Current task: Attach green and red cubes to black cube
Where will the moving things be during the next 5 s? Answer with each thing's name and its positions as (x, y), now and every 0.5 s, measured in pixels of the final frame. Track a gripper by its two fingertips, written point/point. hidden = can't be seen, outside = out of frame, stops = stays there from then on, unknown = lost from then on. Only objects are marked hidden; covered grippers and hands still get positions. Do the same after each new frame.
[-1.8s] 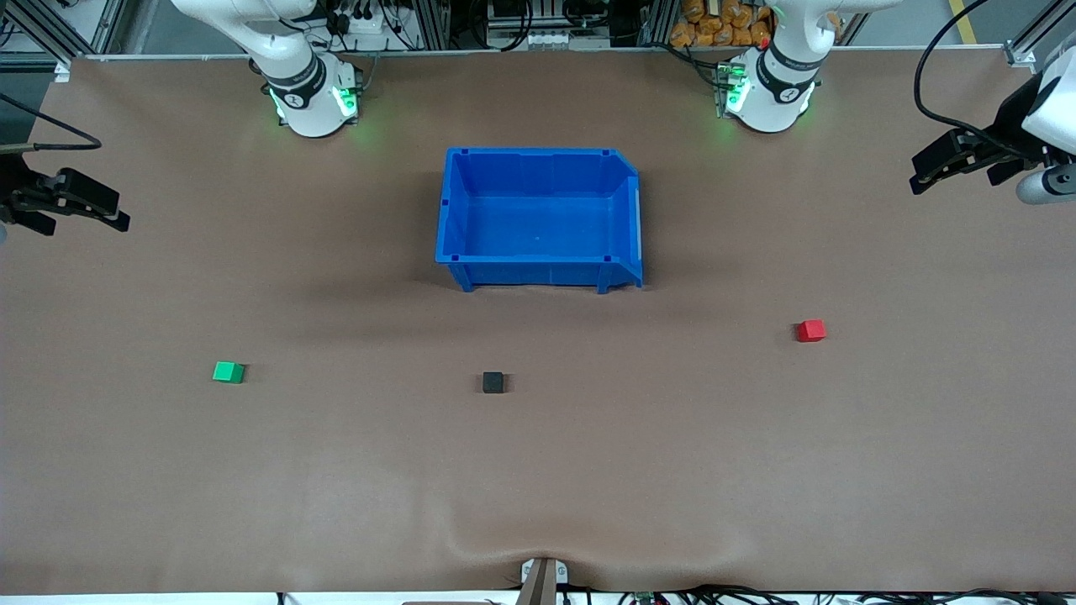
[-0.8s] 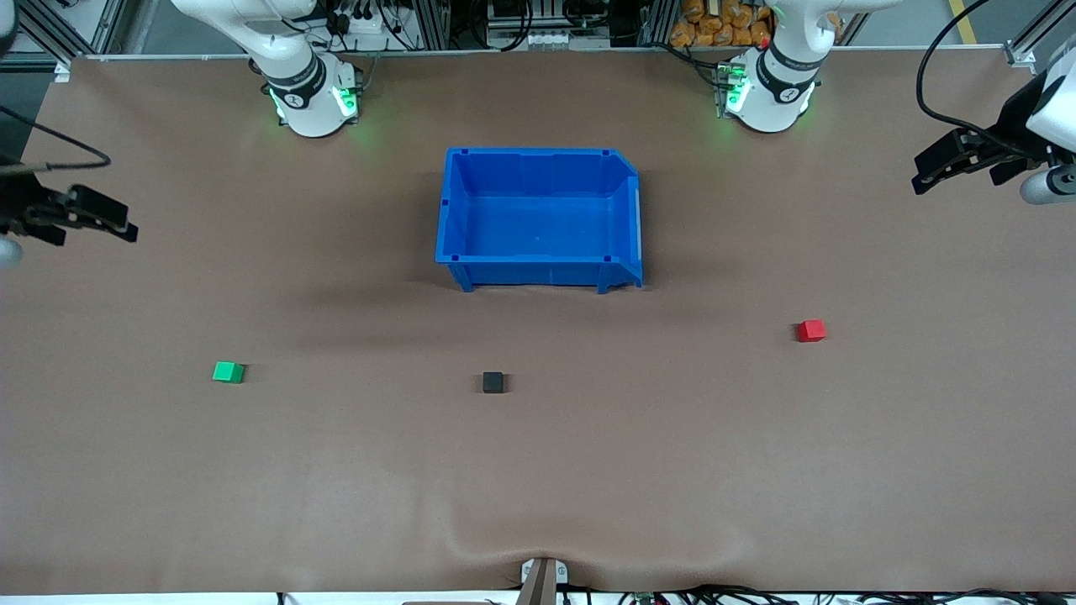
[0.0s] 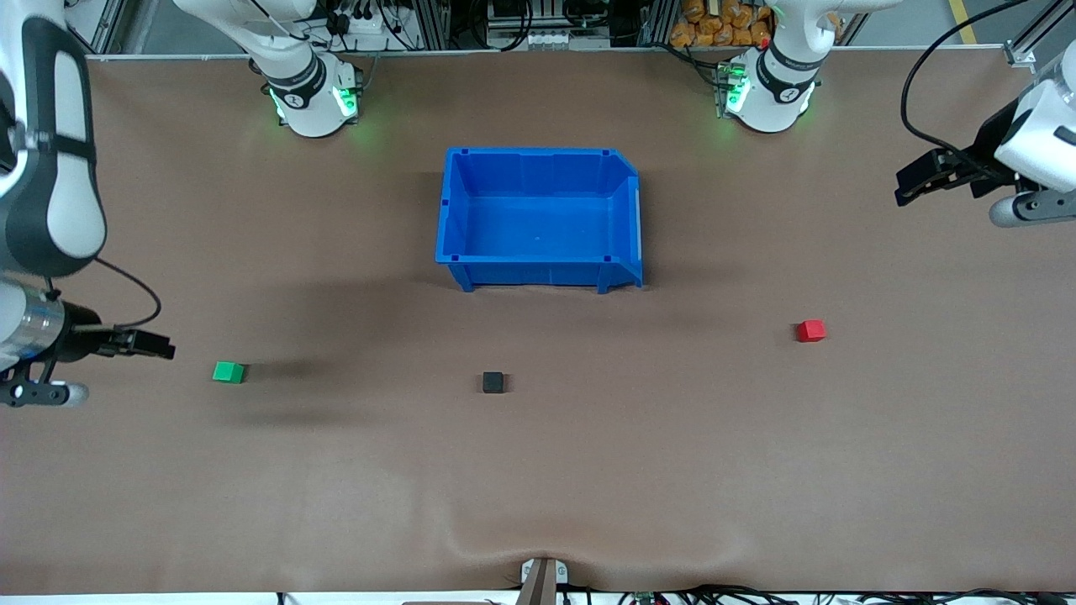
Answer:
green cube: (229, 371) (229, 371) (229, 371) (229, 371) (229, 371) (228, 371) (225, 374) (212, 398) (275, 409) hidden hidden
red cube: (810, 331) (810, 331) (810, 331) (810, 331) (810, 331) (810, 331) (810, 331) (812, 330) (812, 341) (820, 361) (797, 368)
robot's left gripper: (906, 205)/(977, 196) (889, 223)/(956, 214) (855, 268)/(915, 261) (842, 311)/(896, 304) (821, 343)/(869, 335) (812, 355)/(854, 347) (801, 343)/(838, 336) (807, 338)/(831, 334) (809, 346)/(826, 340) (822, 372)/(837, 362) (803, 380)/(817, 368)
robot's right gripper: (115, 351)/(169, 353) (137, 365)/(185, 369) (165, 370)/(209, 370) (201, 363)/(243, 362) (202, 367)/(243, 367) (214, 370)/(240, 370) (218, 372)/(236, 370) (203, 398)/(221, 388) (255, 422)/(266, 404) (388, 400)/(391, 381) (443, 397)/(445, 378)

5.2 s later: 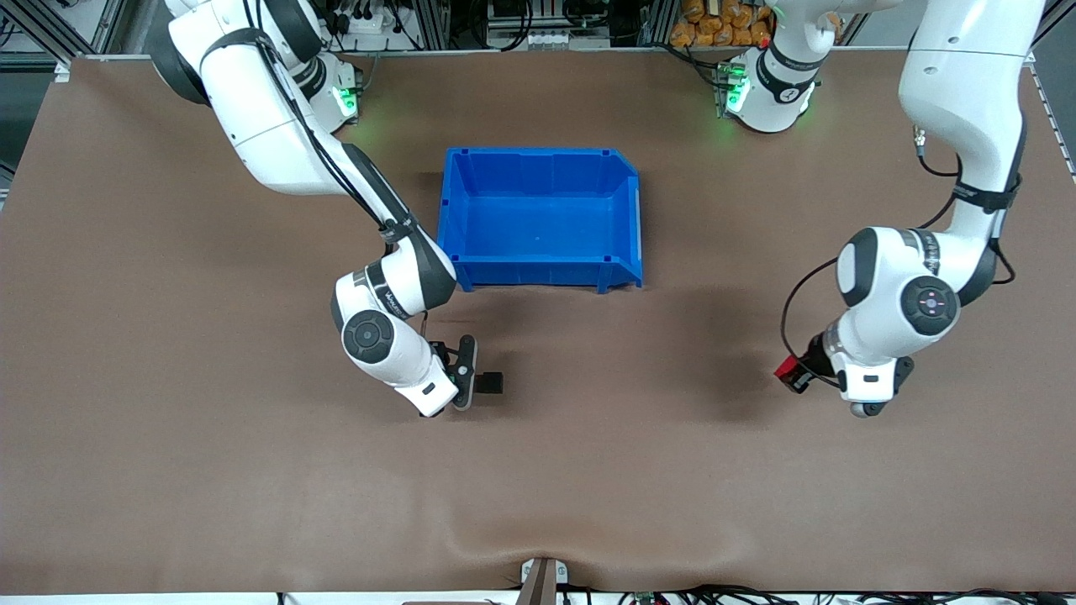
black cube: (493, 382) hidden hidden hidden (525, 375) (525, 375) (525, 375) (525, 375) (523, 369) stops
red cube: (788, 370) (755, 371) (719, 375) (668, 368) (612, 382) (571, 385) (551, 380) (545, 378) (541, 371) stops
robot's left gripper: (791, 380)/(803, 366) (757, 382)/(765, 366) (722, 383)/(729, 366) (673, 376)/(677, 358) (618, 389)/(621, 370) (576, 392)/(577, 373) (557, 386)/(559, 368) (550, 383)/(553, 365) (543, 376)/(545, 358) (547, 371)/(548, 352) (553, 373)/(553, 355)
robot's right gripper: (445, 397)/(448, 379) (471, 385)/(473, 367) (508, 385)/(511, 362) (503, 400)/(510, 357) (439, 401)/(452, 354) (272, 438)/(313, 397) (99, 404)/(163, 378) (77, 283)/(139, 273) (70, 239)/(132, 240) (62, 227)/(126, 227) (53, 225)/(118, 225)

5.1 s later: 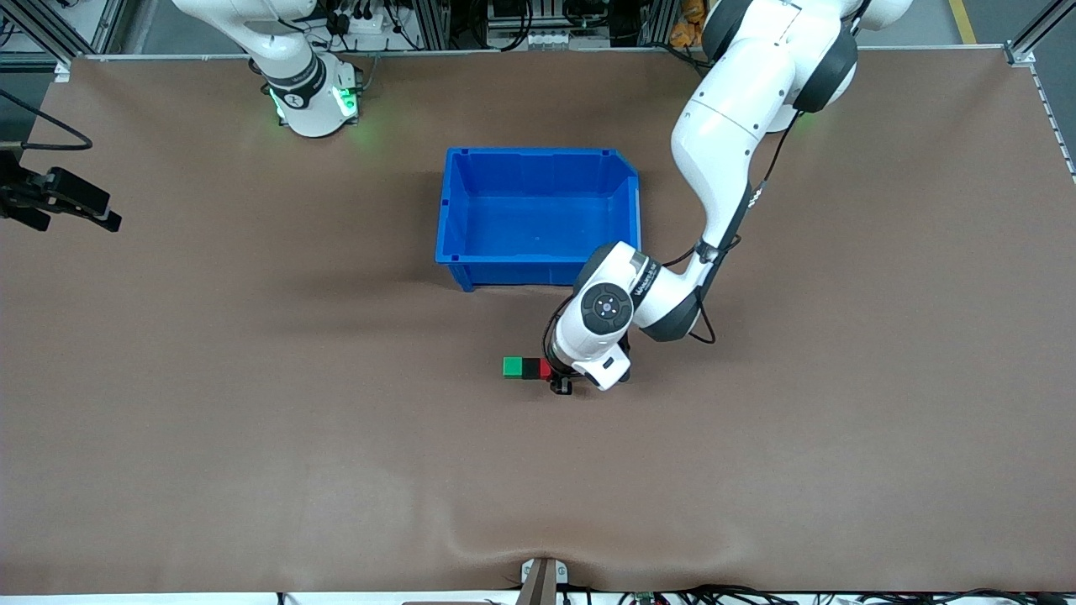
robot's left gripper: (554, 374)/(554, 356) (561, 391)/(562, 346) (597, 385)/(608, 336) (654, 354)/(681, 305) (737, 318)/(785, 280) (790, 281)/(850, 258) (829, 272)/(893, 253) (846, 266)/(914, 249) (865, 243)/(933, 227) stops

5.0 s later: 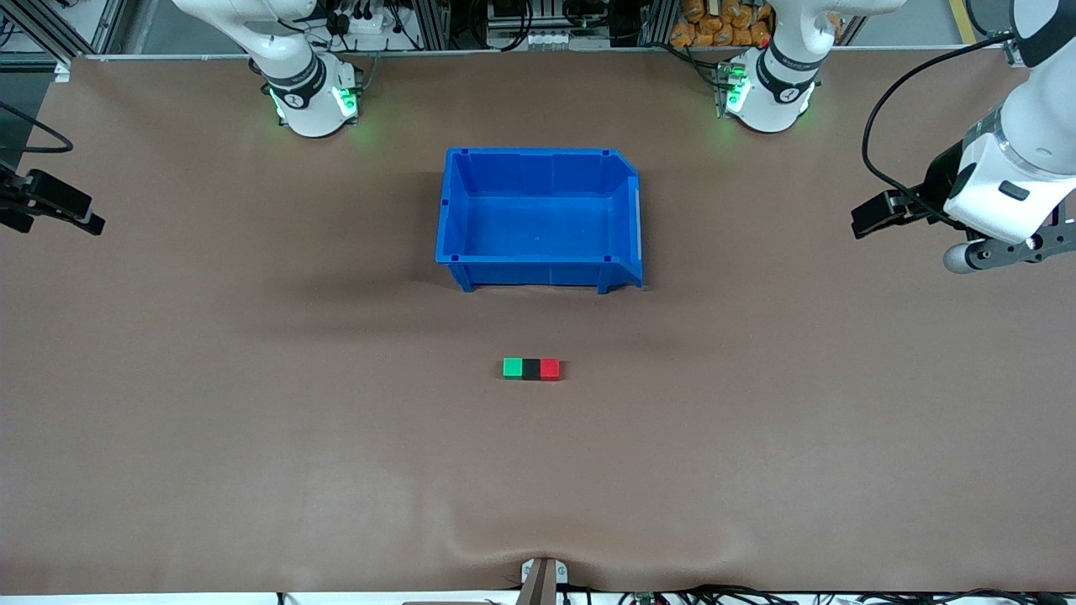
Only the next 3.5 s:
robot's left gripper: (865, 235)/(933, 220) (874, 229)/(943, 213) (900, 235)/(967, 216) (896, 228)/(958, 209) (892, 208)/(961, 196) (897, 206)/(970, 200) stops

